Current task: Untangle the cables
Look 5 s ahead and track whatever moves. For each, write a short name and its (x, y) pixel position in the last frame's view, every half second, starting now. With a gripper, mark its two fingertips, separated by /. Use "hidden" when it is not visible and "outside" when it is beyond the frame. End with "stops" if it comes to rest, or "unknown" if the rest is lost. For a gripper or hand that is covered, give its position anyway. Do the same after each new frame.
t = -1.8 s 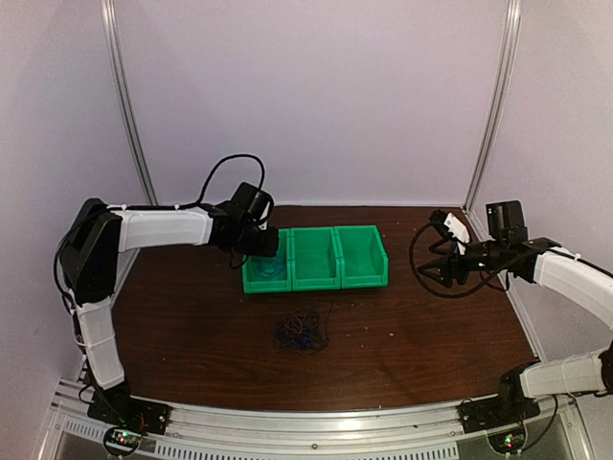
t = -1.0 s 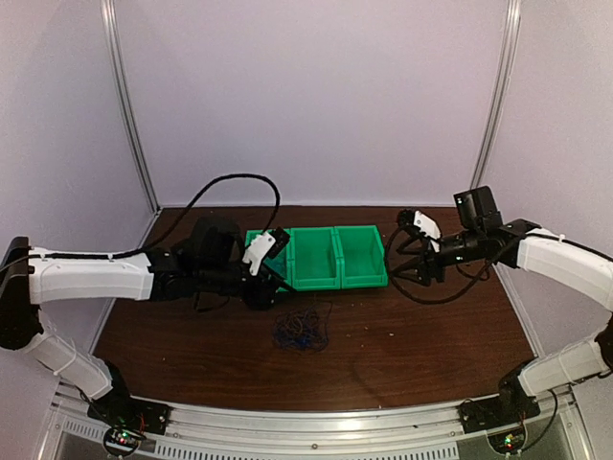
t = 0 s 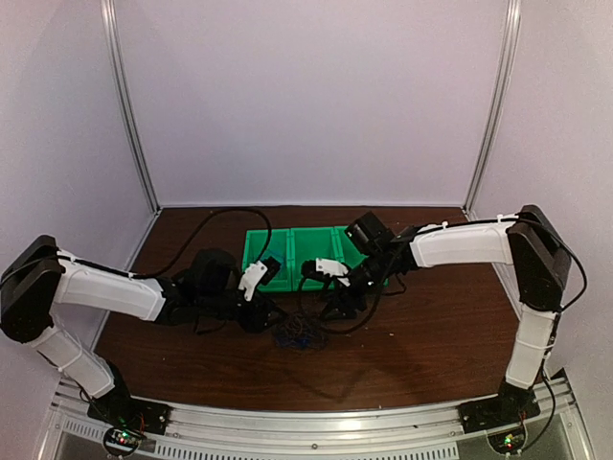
dark navy cable: (303, 330) (303, 328) (306, 320) (330, 245) (366, 189) (389, 241) (403, 304) (407, 320) (407, 320) (407, 320) (385, 310)
dark blue cable: (300, 335) (300, 335) (300, 331) (311, 330) (326, 330) (332, 331) (332, 332) (332, 333) (332, 334) (332, 334) (333, 329)
dark brown cable: (301, 327) (301, 327) (301, 325) (306, 325) (314, 327) (318, 329) (319, 330) (321, 330) (323, 332) stops
left gripper: (288, 315)/(269, 327) (292, 315)/(272, 331) (315, 307)/(306, 314) (323, 307)/(321, 310) (324, 307)/(323, 309) (329, 303)/(327, 305) (346, 286)/(332, 298) (344, 293)/(333, 304) (332, 313)/(330, 316) stops
right gripper: (319, 318)/(320, 296) (317, 303)/(318, 296) (316, 279)/(317, 276) (343, 155)/(343, 152) (392, 79)/(392, 75) (423, 168)/(423, 165) (450, 259)/(452, 256) (423, 308)/(424, 297) (370, 349)/(369, 325) (355, 350)/(354, 340) (339, 268)/(340, 265)

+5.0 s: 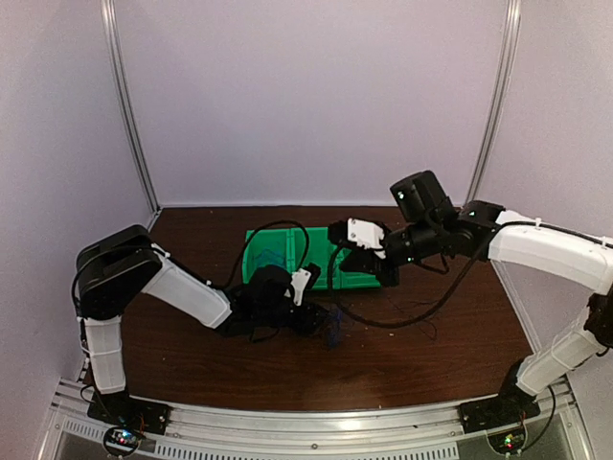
dark navy cable: (385, 310) (348, 237) (342, 278) (341, 292) (358, 267) (396, 212) (403, 164) (403, 140) (420, 133) (452, 150) (446, 145)
dark blue cable: (333, 329) (334, 278) (323, 311) (323, 323) (329, 331) (336, 347) (338, 353) stops
dark brown cable: (325, 328) (325, 319) (314, 328) (311, 331) (313, 331) (317, 331) stops
left gripper: (329, 312)/(328, 314) (317, 311)/(314, 315) (300, 306)/(284, 322) (320, 296)/(299, 316) (335, 300)/(317, 315) (317, 326)/(312, 331) (310, 330)/(309, 332) (307, 328)/(306, 330) (308, 327)/(307, 329) (309, 324)/(308, 326) (308, 322)/(307, 323)
right gripper: (339, 267)/(340, 264) (357, 158)/(357, 154) (353, 208)/(354, 205) (350, 224)/(351, 221) (365, 187)/(366, 184) (400, 107)/(400, 104) (407, 50)/(407, 47) (405, 18)/(405, 15) (432, 4)/(432, 2) (455, 35)/(455, 32) (450, 28)/(451, 25)

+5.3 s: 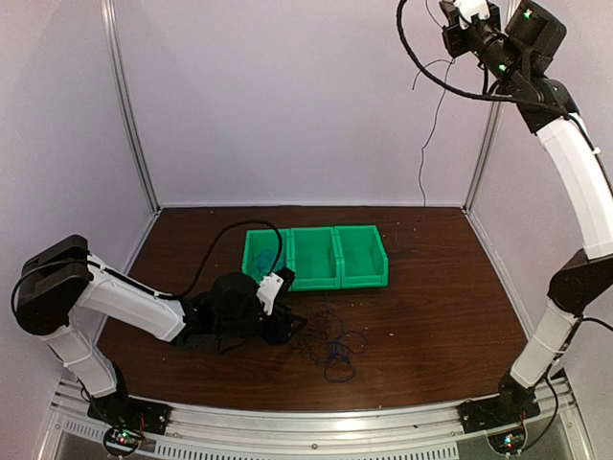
dark navy cable: (427, 132) (418, 125) (405, 134) (381, 147) (364, 191) (359, 235) (359, 245) (358, 252) (358, 255) stops
left gripper: (307, 320)/(306, 322) (304, 328)/(303, 330) (306, 329)/(305, 331) (306, 329)/(306, 331) (302, 332)/(301, 334) (299, 334)/(298, 336) (298, 335)/(297, 336) (296, 335)/(295, 337) (295, 335)/(294, 337) (296, 335)/(295, 337) (295, 328)/(288, 335)
right gripper: (440, 6)/(441, 3) (432, 12)/(433, 10) (414, 4)/(415, 1) (380, 10)/(381, 7) (357, 92)/(358, 89) (354, 171)/(355, 169) (357, 204)/(358, 201) (351, 236)/(352, 233) (348, 253)/(349, 250) (348, 257)/(348, 254) (354, 255)/(353, 248)

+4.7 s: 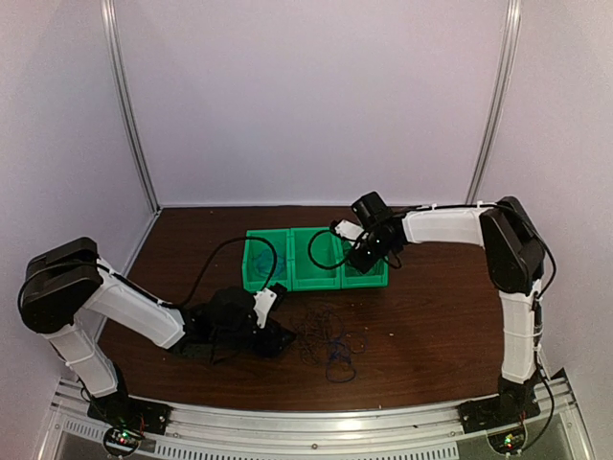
dark blue cable: (340, 353) (340, 353) (340, 353) (340, 353) (340, 353) (340, 353) (340, 351) (342, 325) (349, 296) (393, 213) (398, 193)
dark brown cable: (319, 335) (319, 335) (319, 335) (319, 335) (319, 335) (319, 335) (319, 335) (321, 334) (326, 333) (348, 344) (332, 343)
left gripper: (296, 334)/(295, 336) (295, 321)/(283, 334) (302, 316)/(285, 333) (306, 323)/(297, 332) (303, 328)/(301, 330) (304, 324)/(302, 326) (303, 322)/(301, 325) (317, 304)/(300, 321) (352, 301)/(334, 318) (356, 317)/(352, 321) (318, 323)/(316, 326)
right gripper: (347, 260)/(346, 255) (360, 250)/(359, 242) (361, 277)/(364, 262) (339, 314)/(345, 293) (323, 312)/(326, 300) (319, 306)/(322, 301) (319, 306)/(320, 303) (327, 266)/(327, 263) (348, 223)/(348, 220) (431, 74)/(431, 71) (472, 13)/(472, 10)

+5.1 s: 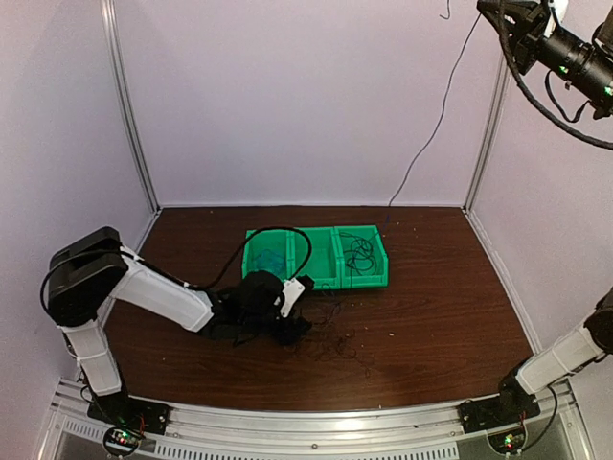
dark blue cable: (397, 192) (399, 216) (402, 228) (402, 227) (405, 209) (395, 208) (391, 228) (388, 234) (389, 227) (391, 219) (468, 212)
dark brown cable: (329, 343) (325, 329) (334, 329) (334, 329) (322, 330) (285, 338) (274, 336) (282, 334) (280, 334) (278, 334) (254, 331)
left gripper: (312, 324)/(310, 327) (296, 299)/(277, 317) (339, 320)/(324, 332) (340, 321)/(337, 324) (325, 329)/(323, 332) (283, 337)/(281, 340) (274, 331)/(269, 336) (287, 325)/(275, 336) (287, 330)/(281, 336) (288, 334)/(286, 337) (260, 334)/(258, 337)
right gripper: (477, 7)/(477, 4) (437, 73)/(437, 71) (445, 99)/(445, 95) (449, 98)/(449, 94) (474, 52)/(474, 49) (502, 38)/(502, 35) (484, 70)/(484, 67) (480, 82)/(480, 79) (485, 72)/(485, 69) (490, 61)/(490, 58) (521, 49)/(522, 46)

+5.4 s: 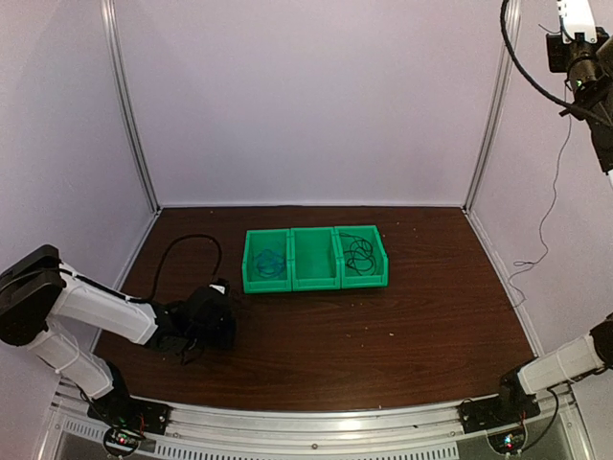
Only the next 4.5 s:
dark blue cable: (541, 206) (480, 209) (450, 206) (436, 214) (431, 219) (429, 229) (401, 275) (370, 305) (358, 309) (356, 309)
left gripper: (234, 334)/(232, 337) (248, 301)/(237, 321) (301, 279)/(279, 306) (393, 263)/(370, 285) (420, 254)/(423, 275) (426, 262)/(429, 269) (392, 272)/(391, 275) (362, 274)/(361, 276) (347, 270)/(346, 272) (346, 269)/(345, 271)
right gripper: (550, 38)/(551, 35) (506, 73)/(507, 70) (463, 84)/(463, 80) (458, 81)/(458, 77) (455, 85)/(455, 81) (451, 97)/(451, 93) (435, 185)/(440, 178) (416, 290)/(420, 277) (391, 345)/(392, 327) (383, 343)/(383, 332)

